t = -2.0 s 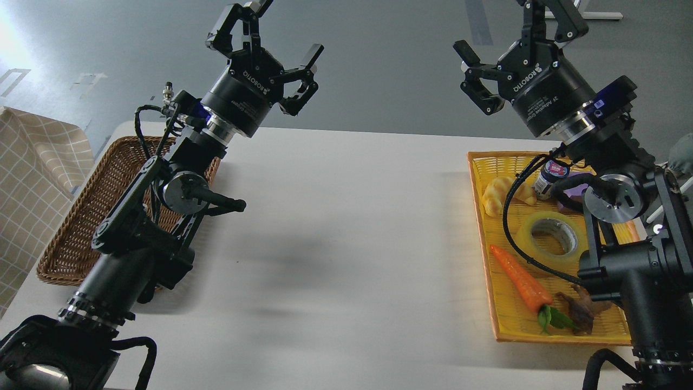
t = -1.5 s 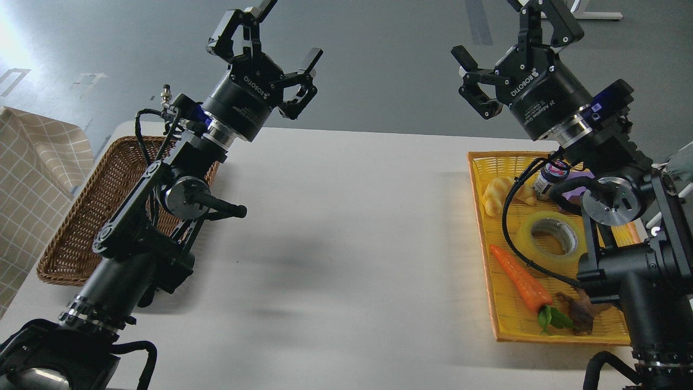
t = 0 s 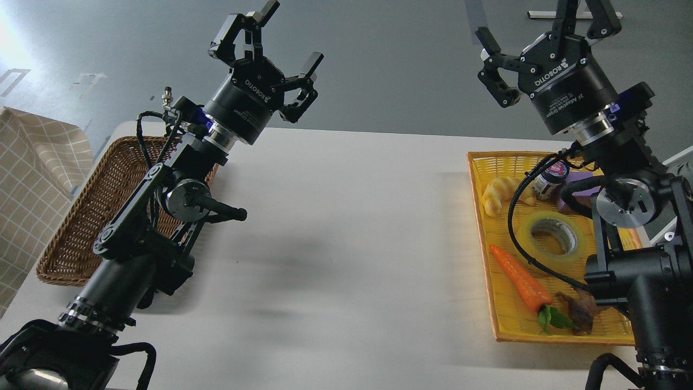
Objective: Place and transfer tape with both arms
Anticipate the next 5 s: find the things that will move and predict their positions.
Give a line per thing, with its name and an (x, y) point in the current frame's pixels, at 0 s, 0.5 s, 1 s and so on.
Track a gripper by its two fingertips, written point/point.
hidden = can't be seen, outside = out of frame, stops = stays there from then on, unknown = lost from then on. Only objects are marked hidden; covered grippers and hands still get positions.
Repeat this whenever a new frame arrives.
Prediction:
robot's left gripper: (273, 3)/(315, 51) outside/(304, 36) outside/(307, 41) (260, 1)/(306, 46) (261, 4)/(306, 49) (259, 10)/(303, 54) (257, 16)/(301, 60) (257, 16)/(301, 60) (252, 19)/(295, 63) stops
robot's right gripper: outside/(484, 24) outside/(477, 27) outside/(466, 38) outside/(520, 36) outside/(576, 38) (647, 32)/(656, 72) (595, 124)/(635, 138) (581, 178)/(623, 187) (561, 199)/(602, 202) (558, 217)/(599, 218) (549, 230)/(588, 231)

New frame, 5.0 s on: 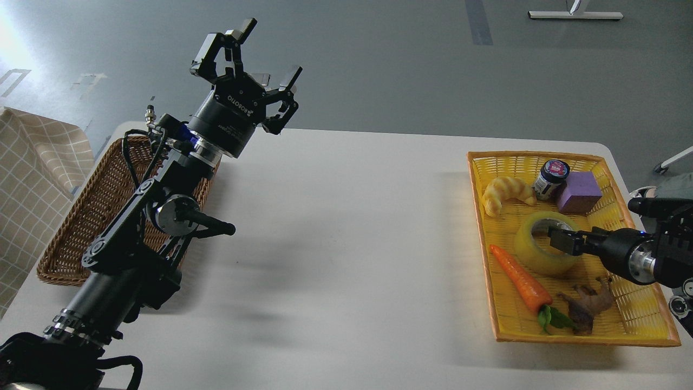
yellow tape roll: (550, 242) (549, 243) (548, 245) (533, 224) (507, 192) (481, 160) (402, 170) (347, 195) (357, 211) (364, 215) (366, 214)
robot's left gripper: (251, 21)/(294, 65) (247, 22)/(290, 65) (246, 24)/(289, 67) (245, 24)/(288, 67) (246, 27)/(288, 70) (247, 28)/(289, 71) (238, 26)/(281, 69) (231, 27)/(274, 69) (223, 26)/(267, 68) (217, 28)/(261, 70) (218, 28)/(262, 70)
robot's right gripper: (549, 230)/(588, 232) (550, 237)/(578, 239) (560, 242)/(569, 243) (563, 232)/(571, 233) (556, 185)/(565, 186) (497, 153)/(505, 153) (408, 165)/(416, 163) (354, 191)/(362, 188) (365, 206)/(374, 203) (374, 209)/(386, 205) (374, 149)/(402, 148)

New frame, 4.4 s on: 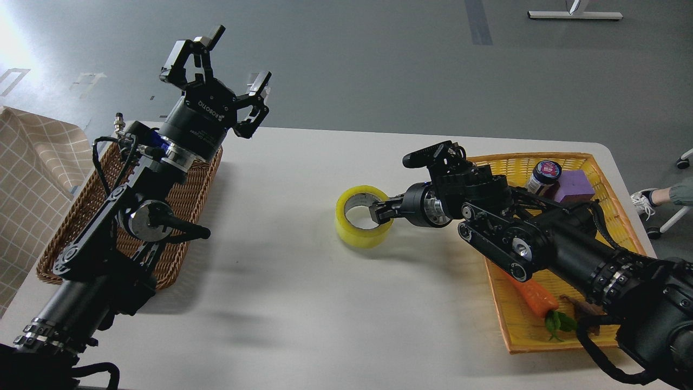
robot's left gripper: (218, 28)/(262, 70) (218, 28)/(262, 70) (216, 26)/(259, 68) (206, 7)/(249, 52) (218, 3)/(262, 48) (226, 1)/(261, 49) (316, 35)/(297, 42) (337, 125)/(298, 128) (370, 156)/(329, 147) (377, 175)/(338, 163) (381, 190)/(344, 177)
robot's right gripper: (372, 210)/(384, 206) (376, 171)/(399, 167) (349, 42)/(380, 69) outside/(460, 20) outside/(507, 6) outside/(480, 39) outside/(478, 46) outside/(474, 39) outside/(479, 35) outside/(483, 30) outside/(486, 32)

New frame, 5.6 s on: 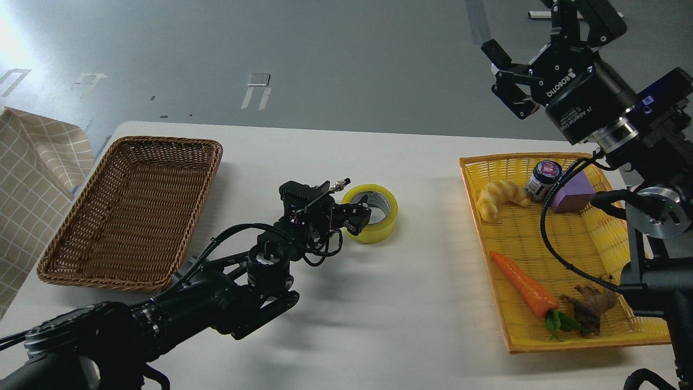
yellow tape roll: (369, 212) (365, 210) (362, 209) (365, 200) (366, 158) (277, 117) (189, 127) (148, 171) (141, 194) (151, 204) (157, 212)
robot's left gripper: (366, 199)/(332, 186) (361, 199)/(343, 192) (350, 200)/(343, 197) (352, 187)/(350, 186) (351, 144)/(349, 144) (264, 89)/(262, 88) (152, 105)/(150, 104) (110, 159)/(108, 158) (120, 182)/(117, 181) (134, 190)/(121, 186) (142, 196)/(104, 183)
robot's right gripper: outside/(489, 39) outside/(490, 54) (540, 5)/(497, 61) (538, 13)/(498, 68) (539, 12)/(498, 67) (538, 11)/(496, 66) (538, 9)/(497, 64) (535, 11)/(497, 66) (527, 19)/(494, 72) (527, 21)/(494, 74) (526, 27)/(493, 79)

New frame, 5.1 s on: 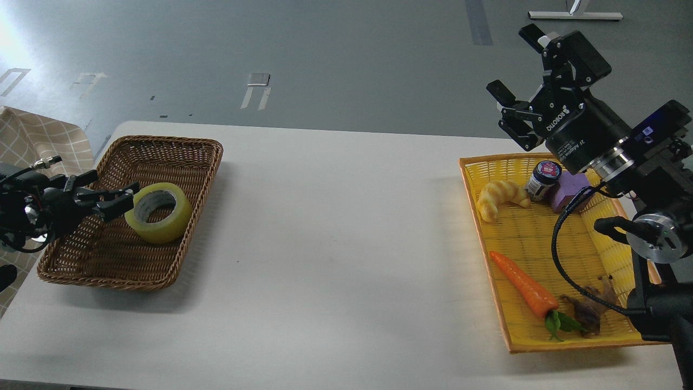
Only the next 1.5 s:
robot's left gripper: (138, 189)/(99, 177) (138, 58)/(116, 78) outside/(221, 18) outside/(296, 2)
robot's right gripper: (526, 27)/(493, 79) (525, 28)/(492, 80) (527, 15)/(491, 69) outside/(487, 53)

